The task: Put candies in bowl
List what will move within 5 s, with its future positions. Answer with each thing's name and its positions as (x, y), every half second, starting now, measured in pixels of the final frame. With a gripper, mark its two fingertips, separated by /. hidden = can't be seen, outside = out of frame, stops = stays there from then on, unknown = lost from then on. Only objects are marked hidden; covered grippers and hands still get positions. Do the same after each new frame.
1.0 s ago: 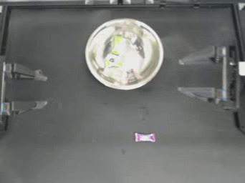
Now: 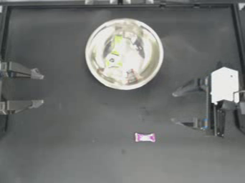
purple and white wrapped candy: (145, 137) (145, 137) (145, 137) hidden hidden hidden hidden hidden (132, 94) (128, 53) (125, 56)
right gripper: (172, 94)/(171, 120) (162, 106)/(162, 131) (152, 118)/(153, 142) (147, 125)/(148, 145) (145, 130)/(146, 143) (143, 134)/(144, 141) (139, 122)/(139, 128) (134, 107)/(134, 113) (129, 92)/(129, 97) (126, 51)/(125, 56) (125, 40)/(121, 55)

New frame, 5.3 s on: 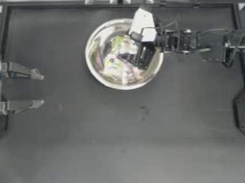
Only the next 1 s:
right gripper: (125, 34)/(118, 56) (128, 36)/(121, 59) (132, 46)/(127, 72)

